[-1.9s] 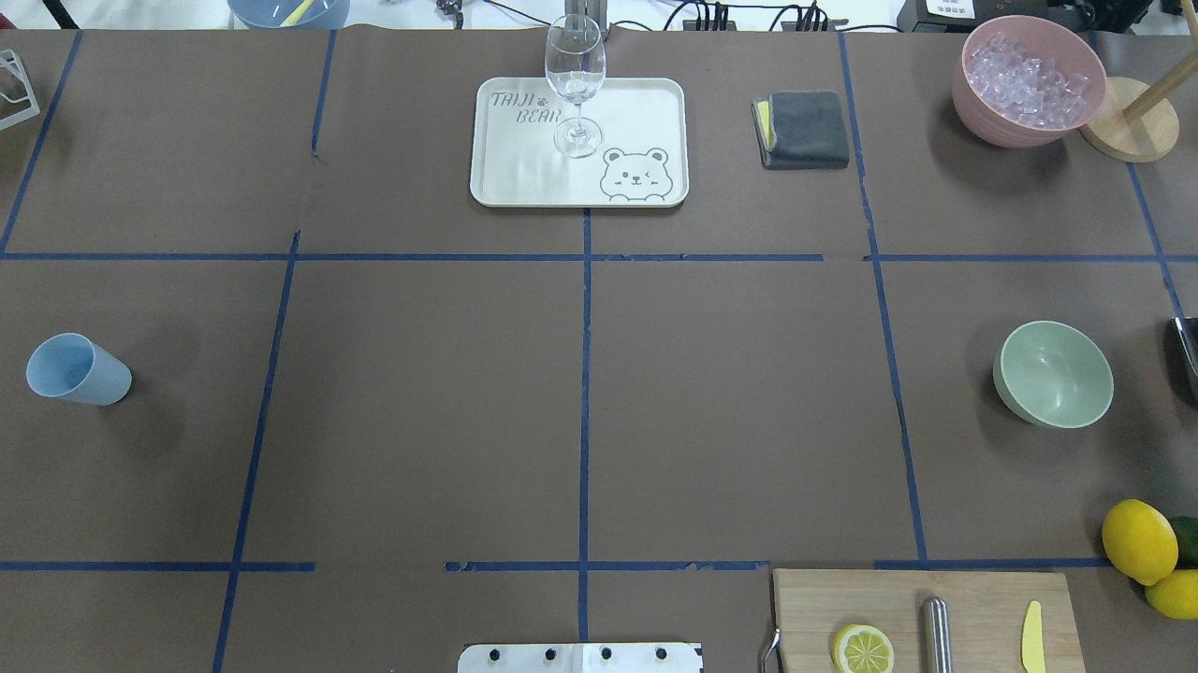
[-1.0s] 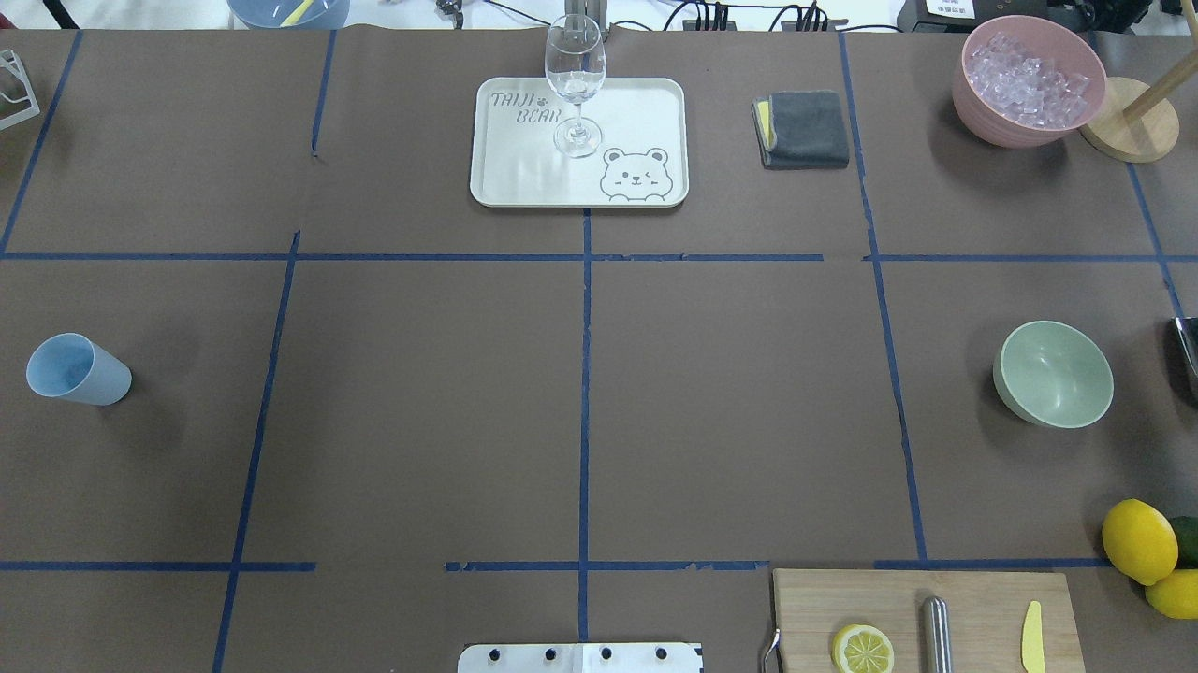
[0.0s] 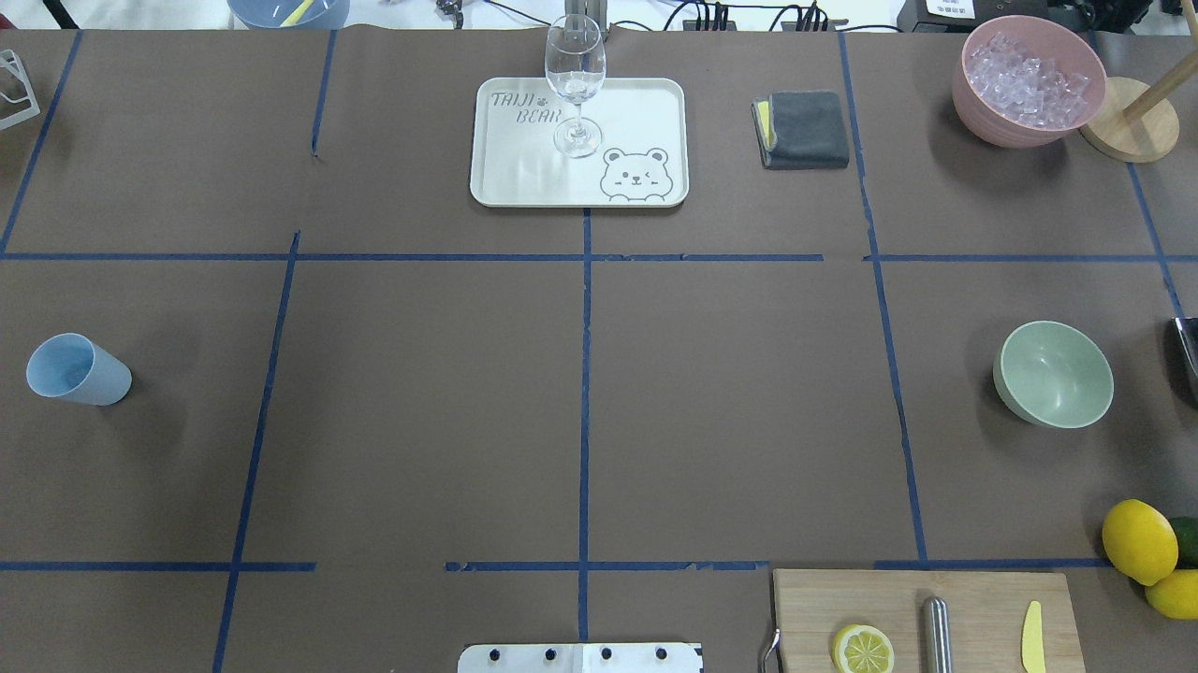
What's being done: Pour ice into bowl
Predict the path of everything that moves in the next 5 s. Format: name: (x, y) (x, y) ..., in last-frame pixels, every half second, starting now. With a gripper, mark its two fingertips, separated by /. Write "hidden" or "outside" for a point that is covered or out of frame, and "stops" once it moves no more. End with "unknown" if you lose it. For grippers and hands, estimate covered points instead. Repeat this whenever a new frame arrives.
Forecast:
green bowl: (1052, 374) (1052, 374) (1052, 374) (1052, 374) (1052, 374) (1052, 374) (1045, 370) (982, 347) (889, 319) (665, 329) (555, 357)
robot's right gripper: outside outside outside outside (1113, 326)/(1178, 323) (1063, 355)/(1120, 354) (1070, 368)/(1091, 368) (1053, 355)/(1056, 355) (921, 334)/(924, 335) (707, 351)/(710, 353) (576, 388)/(580, 390)

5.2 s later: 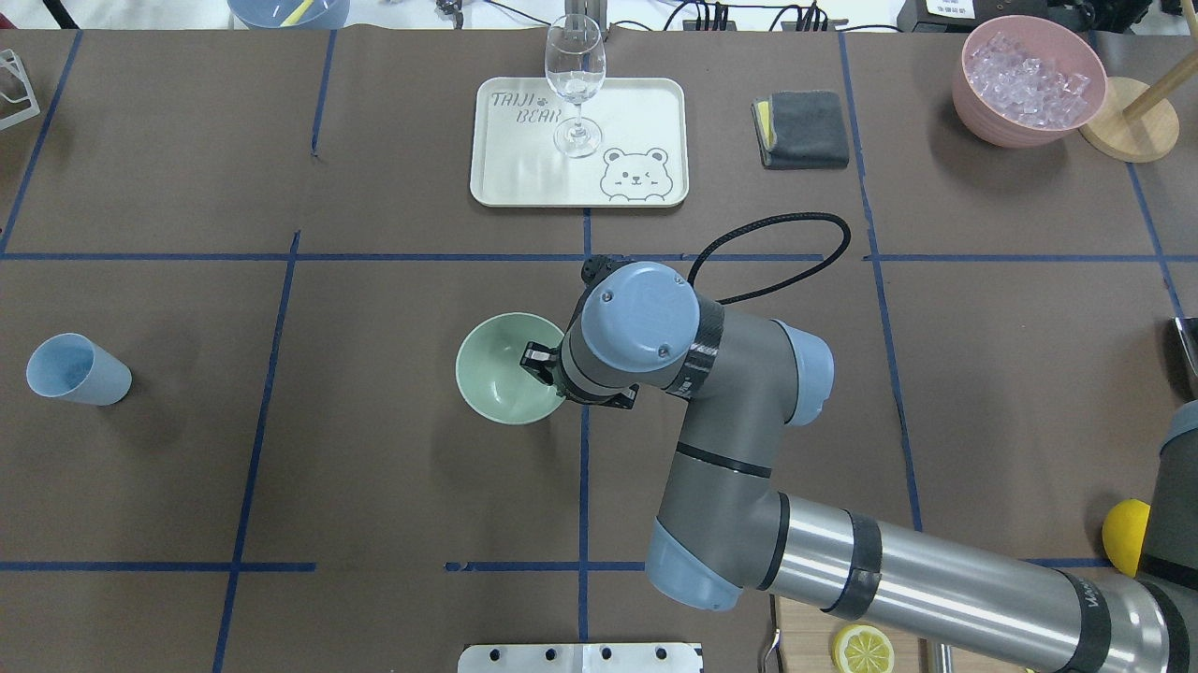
robot's left gripper: outside/(6, 245) outside/(47, 267) (6, 295)/(68, 320) outside/(34, 356) outside/(16, 375) outside/(42, 392) (4, 405)/(74, 412) (30, 401)/(103, 412) (56, 402)/(128, 414) (58, 387)/(130, 396) (63, 370)/(135, 376)
robot's right gripper: (563, 391)/(566, 392) (547, 385)/(572, 394) (531, 351)/(599, 380) (554, 320)/(623, 351) (587, 281)/(657, 316) (601, 265)/(670, 302) (610, 259)/(680, 297) stops

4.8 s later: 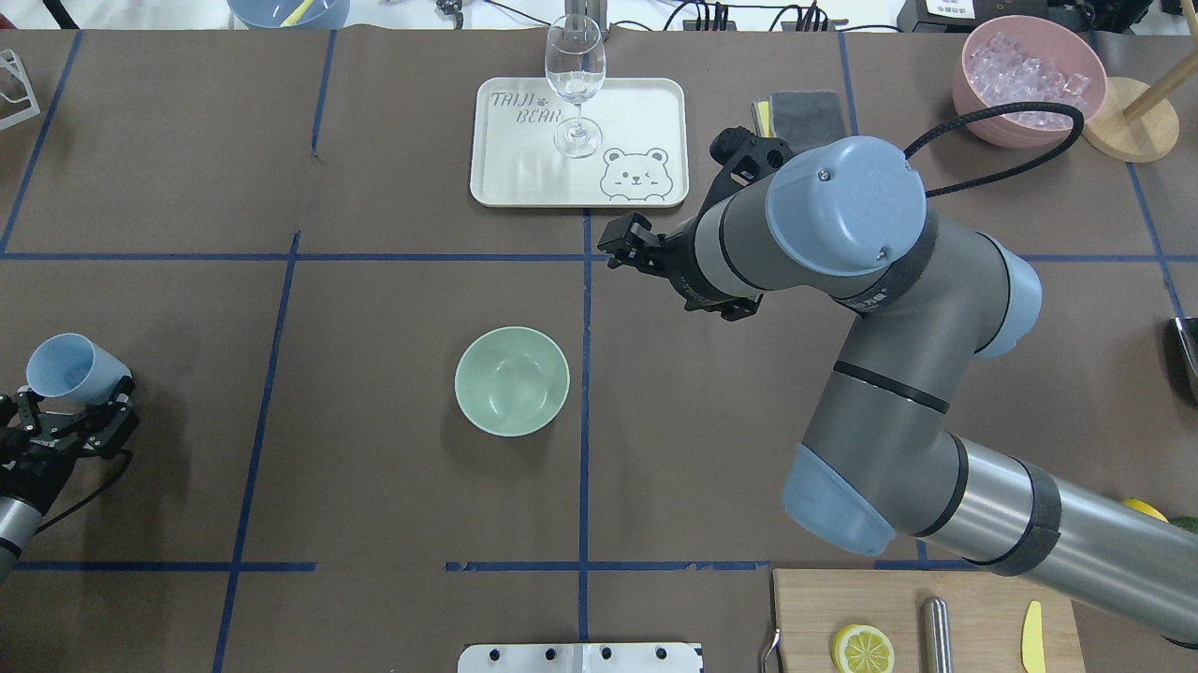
light blue cup: (79, 370) (79, 370) (119, 352) (164, 333) (265, 306) (357, 297) (409, 304) (431, 325) (439, 337) (437, 345) (430, 349)
pile of ice cubes: hidden hidden hidden hidden (269, 315) (357, 307) hidden hidden hidden (509, 391) (518, 391)
robot's left gripper: (62, 375)/(134, 382) (64, 365)/(135, 372) (76, 360)/(133, 365) (115, 338)/(166, 348) (262, 292)/(312, 314) (348, 267)/(396, 299) (403, 269)/(438, 308) (441, 291)/(446, 327) (437, 292)/(423, 321) (452, 320)/(427, 342) (447, 318)/(421, 339)
robot's right gripper: (617, 262)/(687, 300) (618, 262)/(689, 301) (619, 262)/(689, 301) (621, 260)/(693, 299) (666, 240)/(738, 281) (754, 229)/(826, 266) (798, 226)/(869, 263) (819, 228)/(889, 265) (850, 230)/(919, 268) (880, 235)/(948, 274) (892, 238)/(960, 279)

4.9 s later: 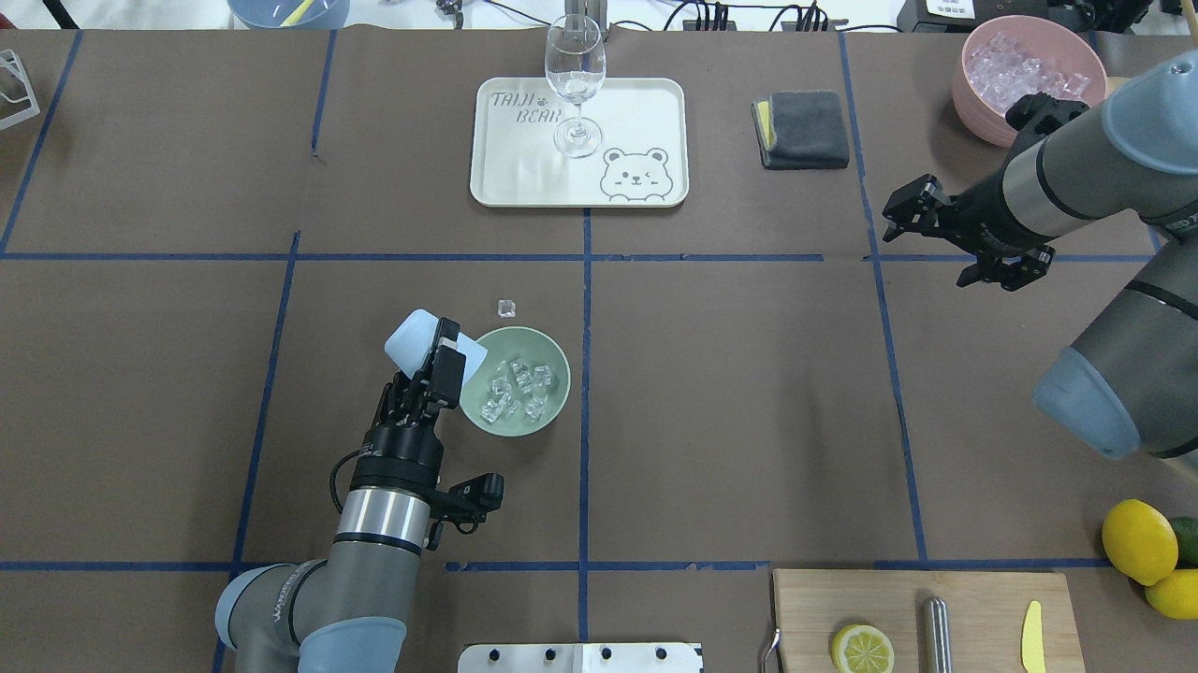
light blue cup: (434, 350) (402, 343) (398, 342) (414, 346) (407, 356) (394, 363) (311, 348) (227, 333) (160, 325) (110, 316) (90, 327)
robot's left gripper: (450, 319)/(422, 340) (407, 303)/(403, 329) (386, 298)/(412, 328) (389, 302)/(434, 333) (387, 309)/(435, 340) (380, 330)/(429, 361) (311, 331)/(356, 364) (223, 309)/(269, 342) (160, 313)/(212, 336) (113, 310)/(168, 321) (94, 323)/(145, 327)
robot's right gripper: (892, 238)/(960, 278) (894, 234)/(962, 275) (899, 228)/(967, 270) (906, 222)/(973, 265) (907, 222)/(974, 266) (909, 219)/(977, 262) (907, 218)/(975, 262) (904, 217)/(972, 261) stops

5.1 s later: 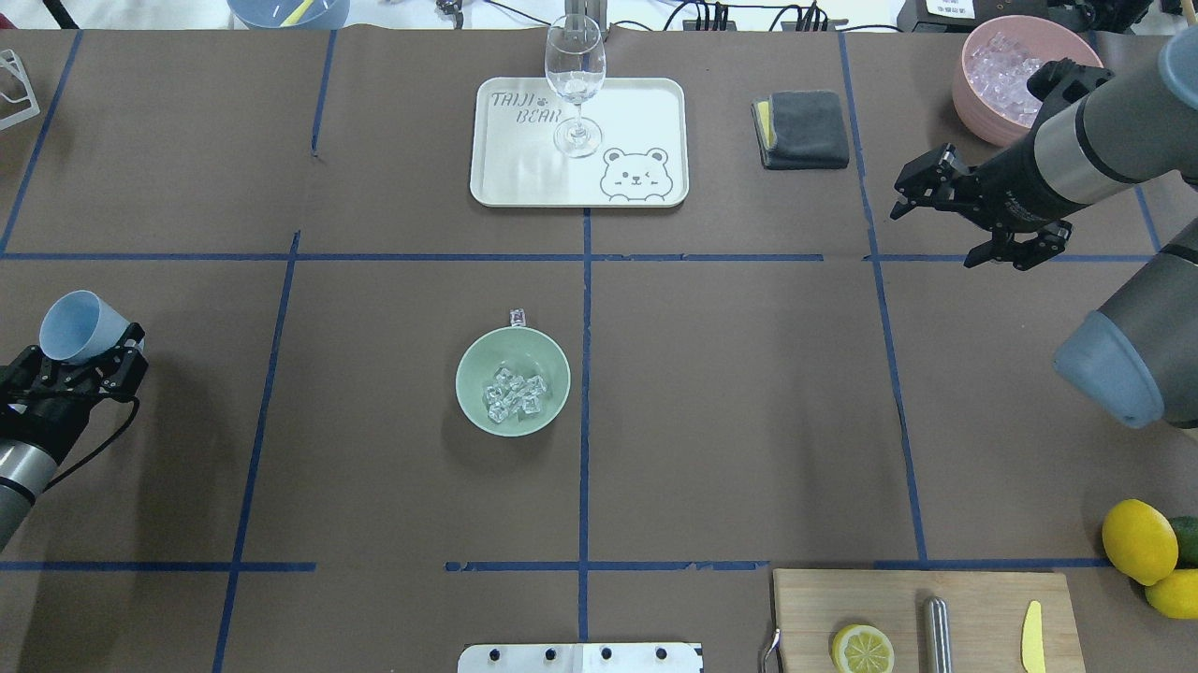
light blue cup: (88, 329) (91, 343) (98, 354) (101, 358) (104, 361) (102, 363) (96, 370) stops
robot's left gripper: (93, 326)/(144, 328) (94, 341)/(143, 342) (102, 352)/(152, 354) (107, 356)/(157, 359) (96, 361)/(164, 365) (74, 374)/(141, 381) (53, 404)/(120, 420) (32, 433)/(96, 459) outside/(58, 471) outside outside
robot's right gripper: (897, 215)/(965, 258) (895, 213)/(963, 256) (892, 211)/(960, 255) (892, 210)/(960, 254) (892, 210)/(960, 254) (892, 211)/(960, 255) (892, 211)/(960, 255) (889, 210)/(957, 254) (802, 238)/(872, 276) (667, 323)/(737, 355) (566, 360)/(635, 389)

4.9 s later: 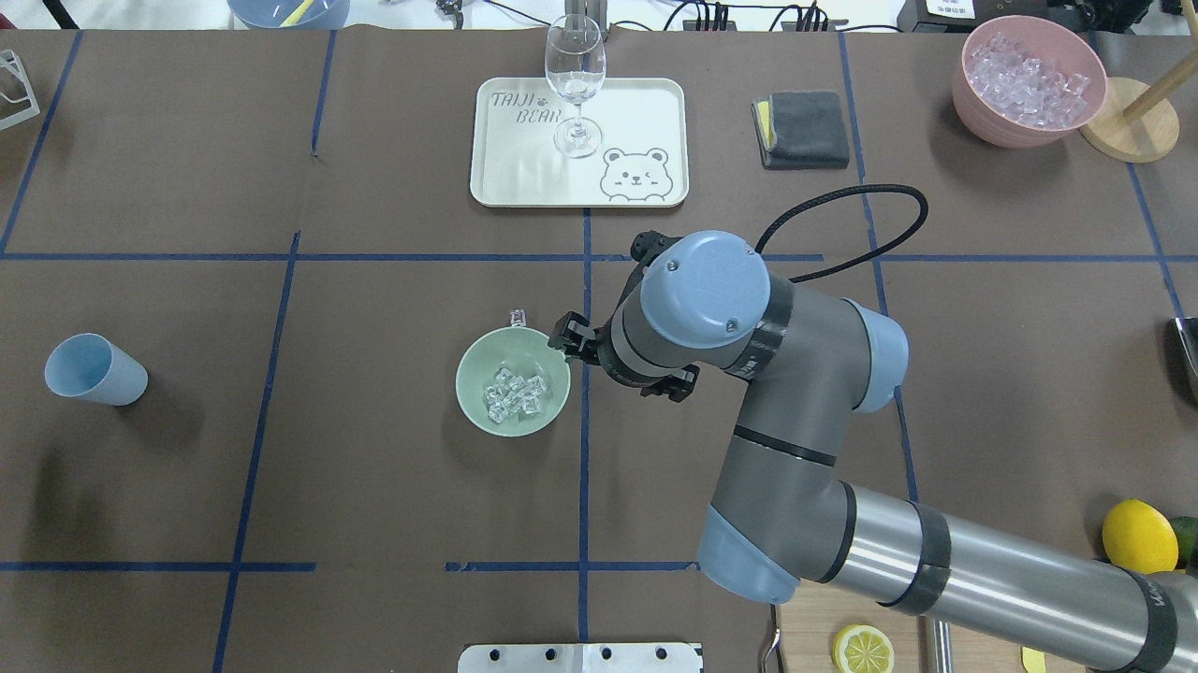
green bowl: (513, 381) (513, 381) (513, 381) (525, 377) (630, 364) (817, 349) (947, 340) (976, 342) (968, 342) stops
pile of ice cubes: (515, 394) (515, 394) (515, 394) (524, 389) (619, 375) (800, 363) (926, 355) (954, 356) (946, 355) stops
robot's right gripper: (576, 358)/(644, 387) (548, 374)/(615, 400) (545, 390)/(594, 408) (568, 395)/(571, 396) (664, 383)/(667, 384) (869, 360)/(872, 360) (1017, 344)/(1020, 344) (1019, 351)/(1022, 351) (1007, 350)/(1010, 350) (1006, 351)/(1011, 352) (991, 340)/(1031, 346)

